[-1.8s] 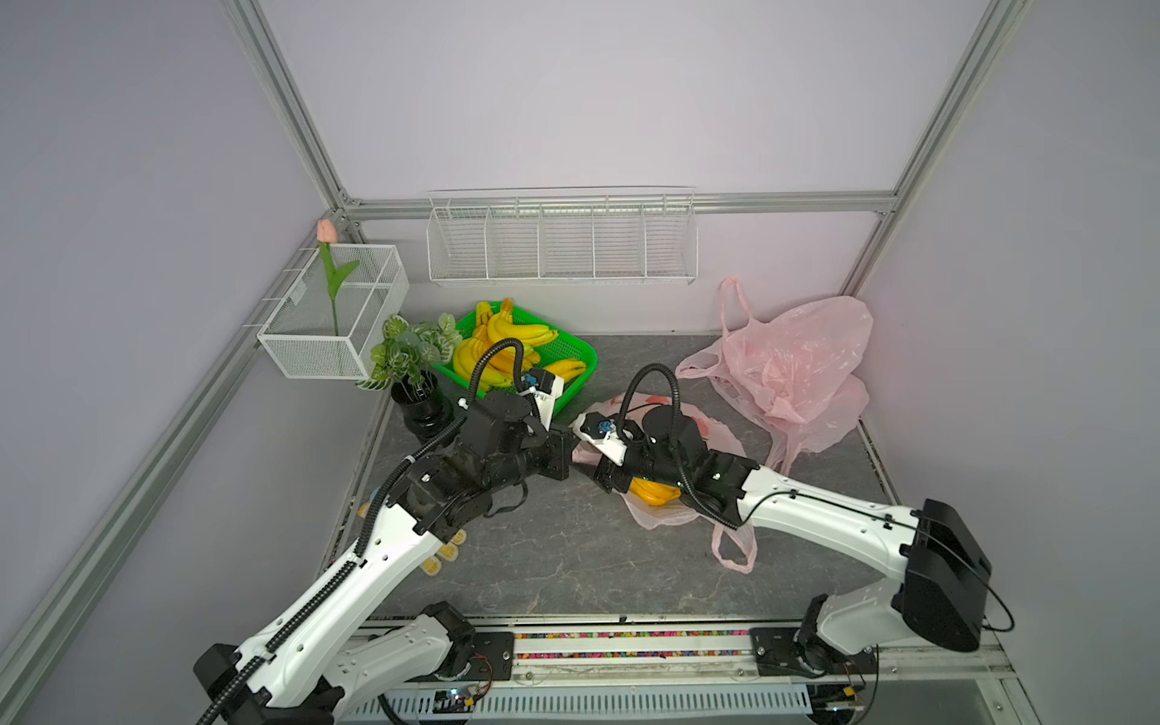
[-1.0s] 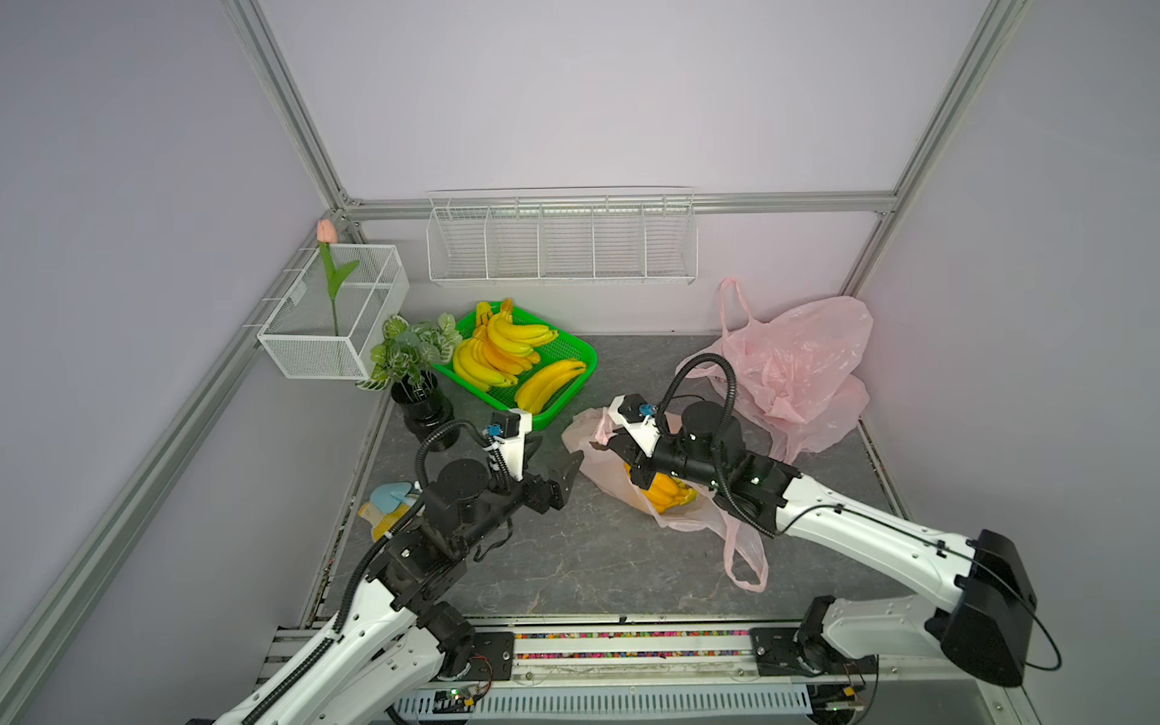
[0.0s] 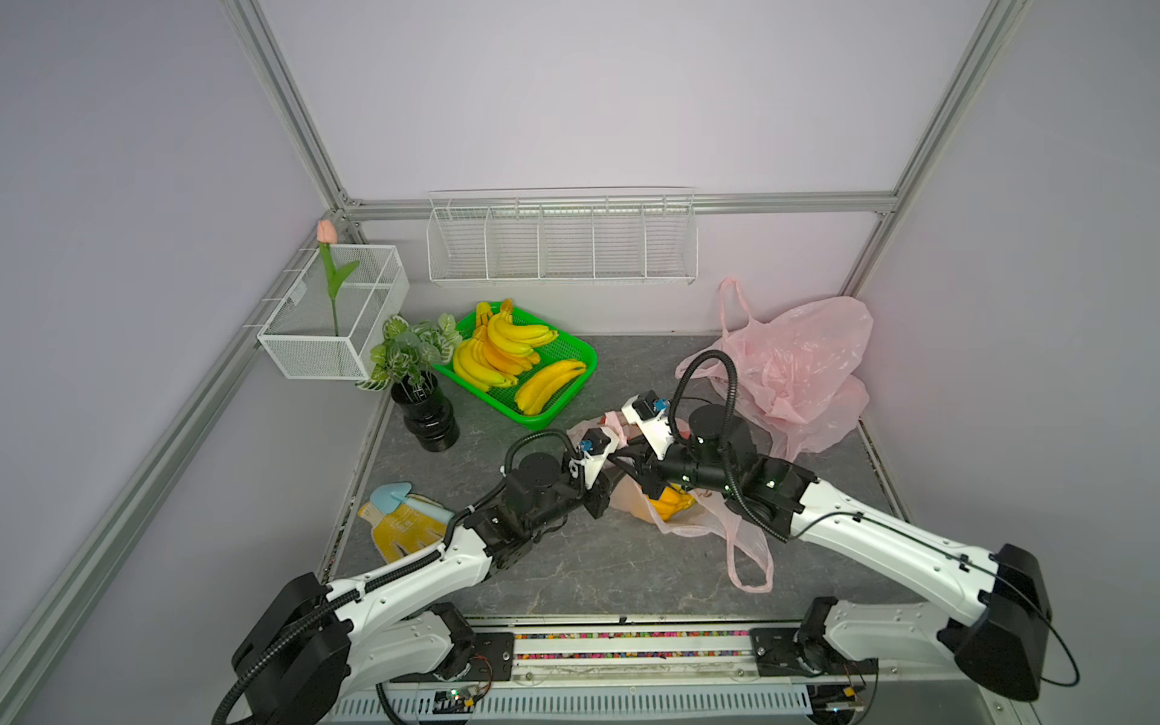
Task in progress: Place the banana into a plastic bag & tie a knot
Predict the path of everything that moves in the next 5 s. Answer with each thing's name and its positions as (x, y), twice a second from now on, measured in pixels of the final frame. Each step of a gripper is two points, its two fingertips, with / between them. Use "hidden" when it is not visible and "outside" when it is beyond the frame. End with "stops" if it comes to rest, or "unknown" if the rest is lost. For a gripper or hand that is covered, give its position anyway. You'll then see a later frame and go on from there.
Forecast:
yellow banana bunch: (667, 491) (665, 491) (664, 491) (657, 485) (659, 480) (662, 475) (664, 477) (666, 477) (658, 480) (651, 477) (644, 480)
left gripper: (605, 437)/(627, 464) (607, 437)/(630, 462) (607, 438)/(631, 465) (601, 440)/(629, 463) (611, 440)/(640, 465) (625, 438)/(653, 467) (642, 436)/(656, 460) (650, 438)/(655, 445) (637, 429)/(642, 433) (620, 419)/(625, 422) (611, 414)/(617, 417)
right gripper: (609, 451)/(613, 457) (619, 447)/(622, 452) (621, 444)/(625, 450) (626, 449)/(630, 454) (635, 450)/(639, 456) (643, 451)/(647, 457) (647, 449)/(651, 455) (661, 439)/(663, 448) (685, 444)/(667, 470) (696, 526)/(701, 554) (692, 571)/(711, 597)

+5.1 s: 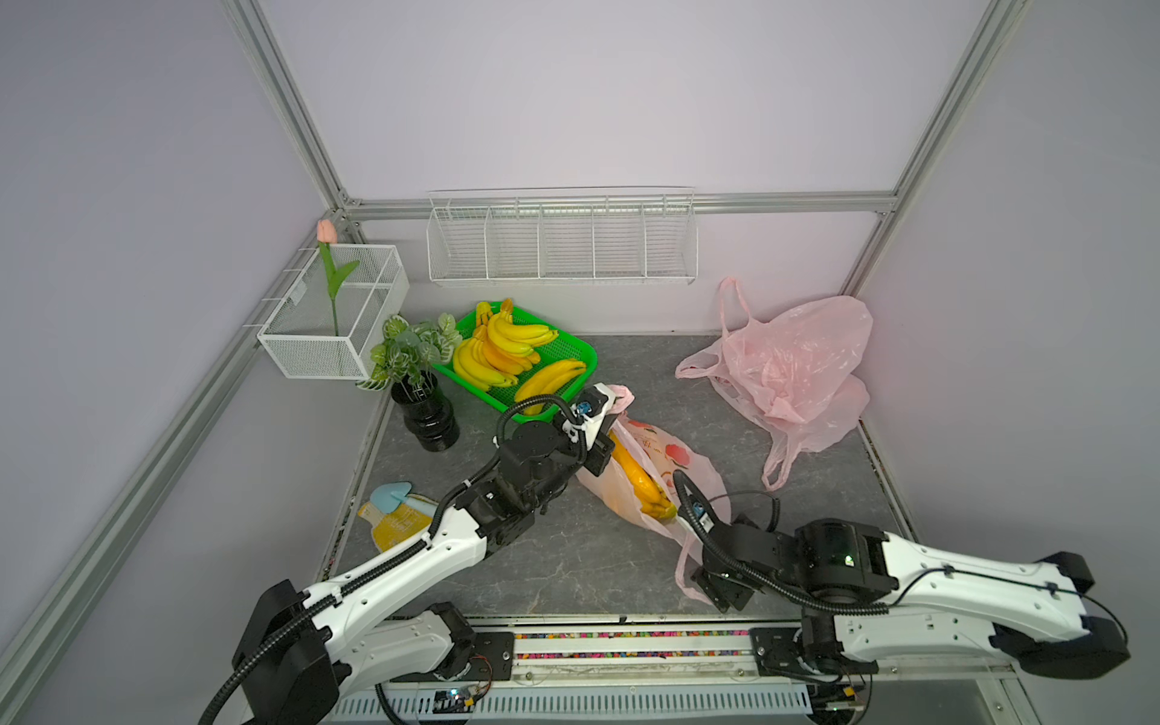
pink plastic bag: (654, 478) (652, 478) (654, 477) (652, 467) (651, 466) (646, 449) (643, 435) (648, 471) stops
yellow banana bunch: (643, 480) (640, 480) (638, 482) (645, 472) (660, 473) (661, 462) (650, 448) (663, 487) stops
left gripper: (611, 413)/(616, 417) (611, 413)/(616, 417) (613, 411)/(618, 415) (606, 403)/(612, 406) (605, 396)/(610, 399) (610, 371)/(615, 375) (609, 387)/(614, 391) (655, 443)/(659, 449) (666, 458)/(670, 463) stops
right gripper: (691, 575)/(710, 600) (683, 585)/(698, 604) (667, 580)/(674, 587) (713, 503)/(717, 509) (726, 420)/(730, 426) (696, 357)/(700, 362) (695, 371)/(698, 377) (672, 450)/(675, 456) (654, 452)/(658, 458) stops

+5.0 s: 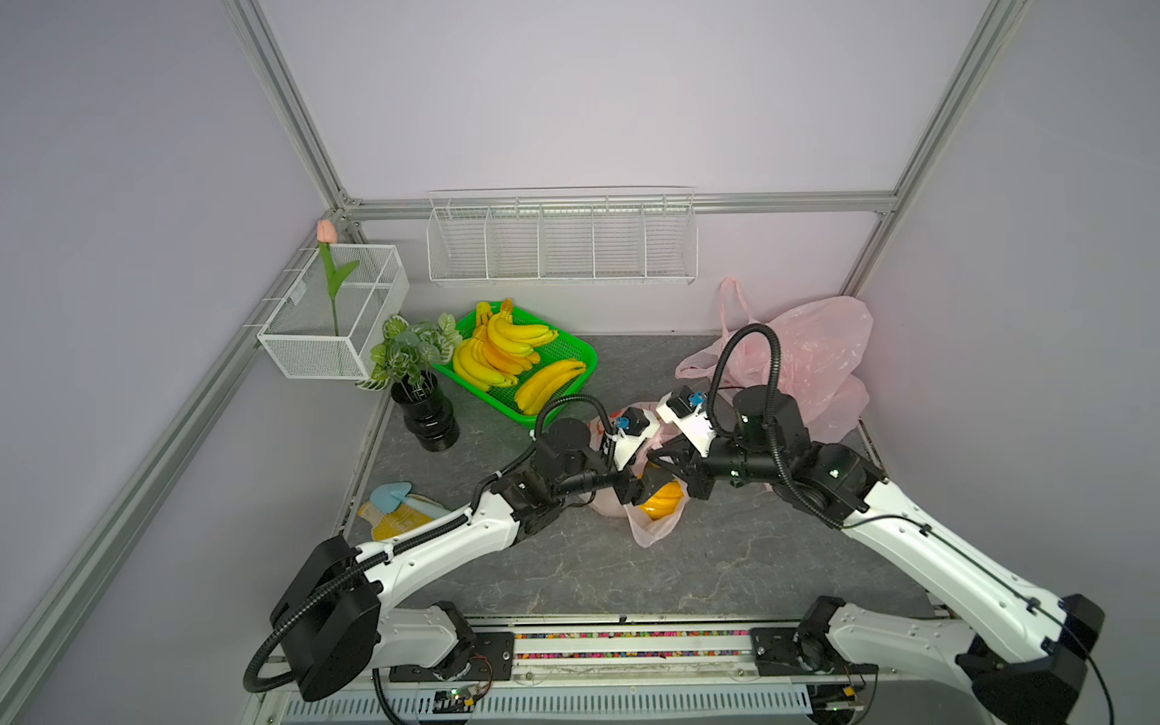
left gripper: (663, 464)/(667, 469) (662, 457)/(665, 463) (665, 448)/(668, 453) (660, 439)/(665, 444) (658, 434)/(663, 438) (666, 445)/(670, 451) (668, 441)/(672, 446) (665, 436)/(668, 442) (658, 438)/(662, 443) (652, 445)/(656, 450) (650, 449)/(654, 455)
right gripper: (647, 451)/(651, 457) (644, 448)/(647, 453) (643, 451)/(647, 456) (646, 451)/(650, 457) (651, 451)/(654, 456) (650, 450)/(654, 455) (648, 450)/(652, 457) (654, 445)/(650, 462) (672, 435)/(659, 459) stops

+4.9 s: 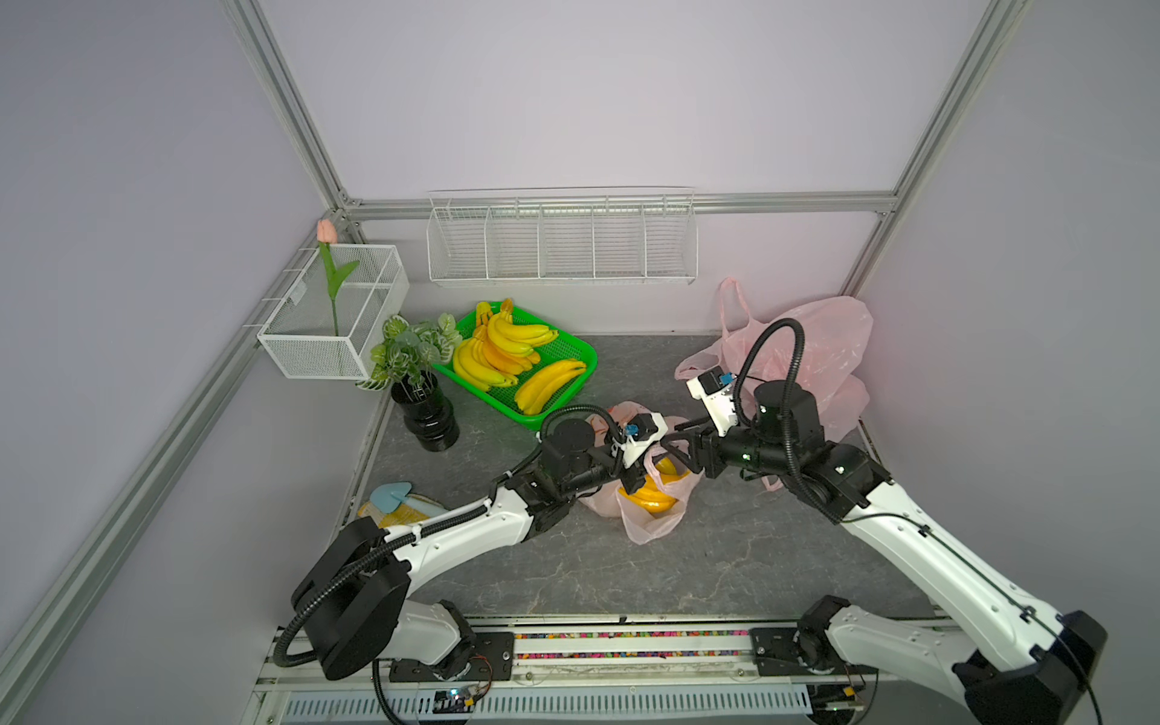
left gripper: (651, 449)/(654, 455) (648, 449)/(652, 455) (648, 448)/(654, 453) (648, 447)/(659, 460) (645, 449)/(659, 471) (646, 456)/(661, 484) (648, 457)/(665, 486) (650, 455)/(668, 481) (655, 464)/(669, 488) (663, 475)/(671, 484) (647, 457)/(653, 463)

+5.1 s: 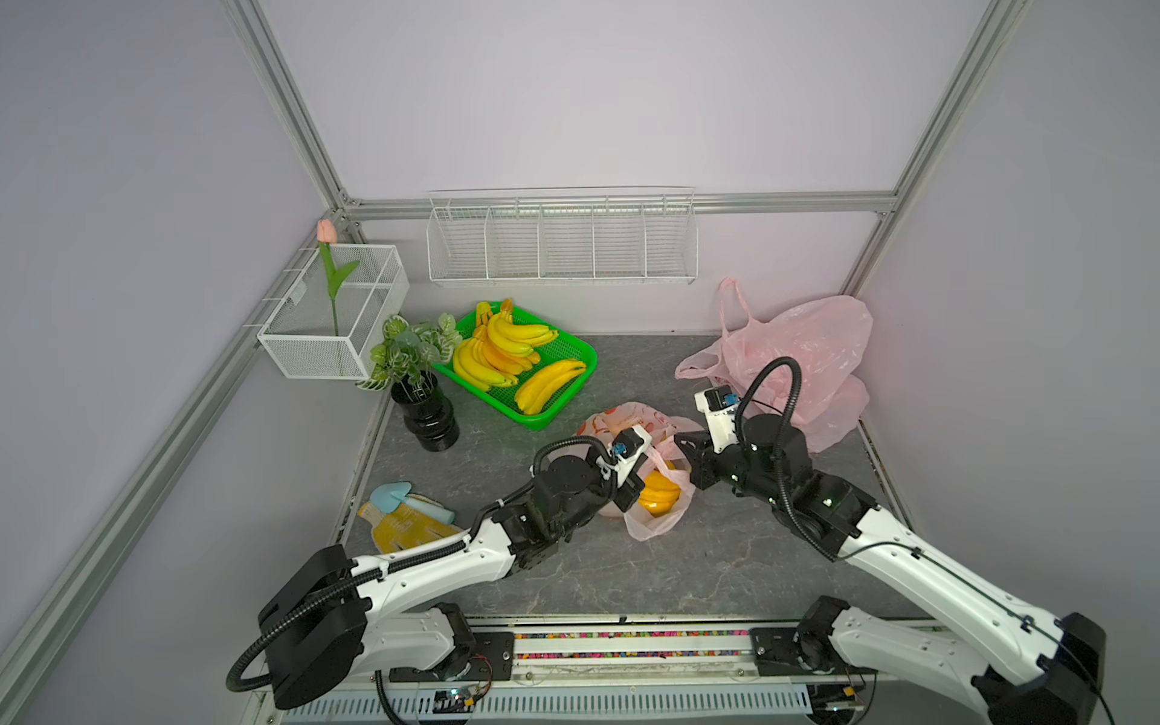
yellow banana bunch: (656, 488) (655, 486) (656, 488) hidden (654, 478) (654, 478) (654, 478) (655, 472) stops
left gripper: (643, 453)/(649, 459) (633, 442)/(638, 447) (633, 431)/(638, 437) (628, 435)/(638, 445) (623, 440)/(643, 461) (635, 438)/(651, 461) (653, 439)/(662, 453) (652, 439)/(658, 447) (649, 437)/(652, 442) stops
right gripper: (674, 435)/(676, 440) (666, 453)/(668, 459) (645, 493)/(649, 500) (643, 485)/(648, 491) (646, 462)/(650, 467) (650, 463)/(654, 468) (651, 464)/(654, 469) (657, 459)/(651, 470) (665, 453)/(647, 471) (674, 454)/(659, 462) (655, 448)/(650, 453)

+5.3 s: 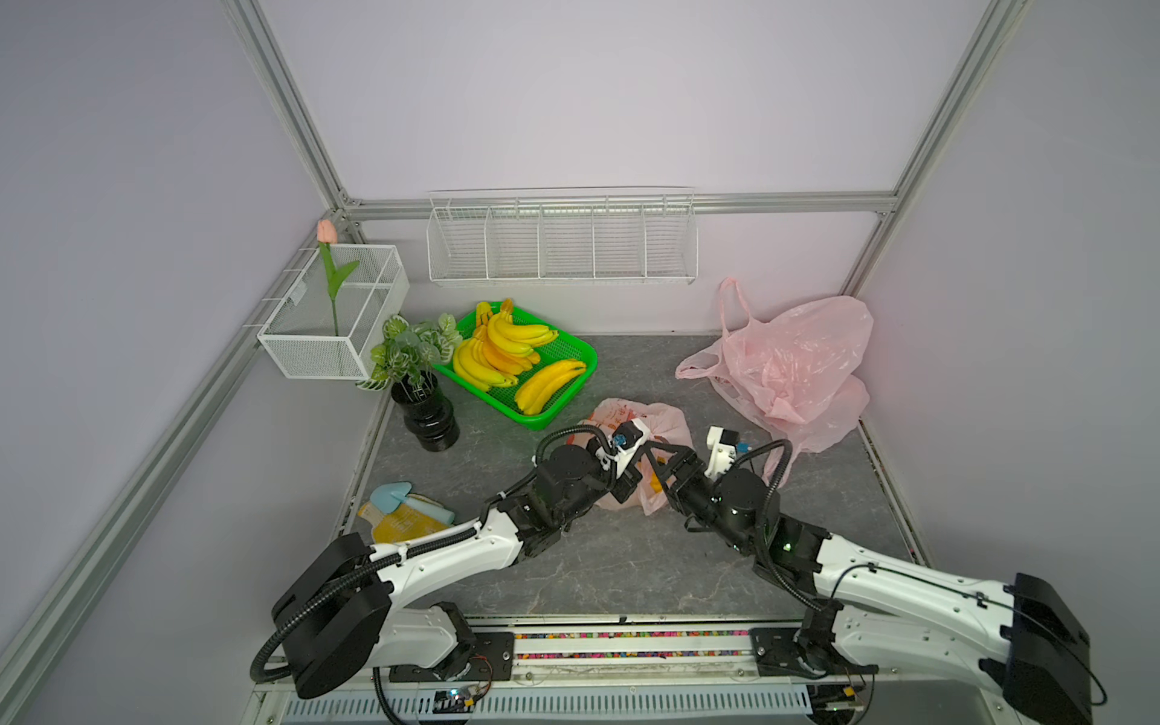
pink plastic bag: (633, 455) (633, 459) (634, 462) (634, 462) (637, 466) (638, 476) (636, 482) (634, 489) (632, 494) stops
yellow banana bunch: (651, 471) (651, 476) (651, 478) (651, 477) (646, 482) (643, 488) (640, 493) (636, 499) (634, 503) stops
left gripper: (643, 446)/(647, 451) (648, 455)/(652, 460) (649, 459)/(658, 469) (642, 459)/(660, 480) (618, 454)/(645, 473) (637, 449)/(652, 466) (633, 448)/(647, 459) (641, 457)/(650, 465) (636, 459)/(649, 469) stops

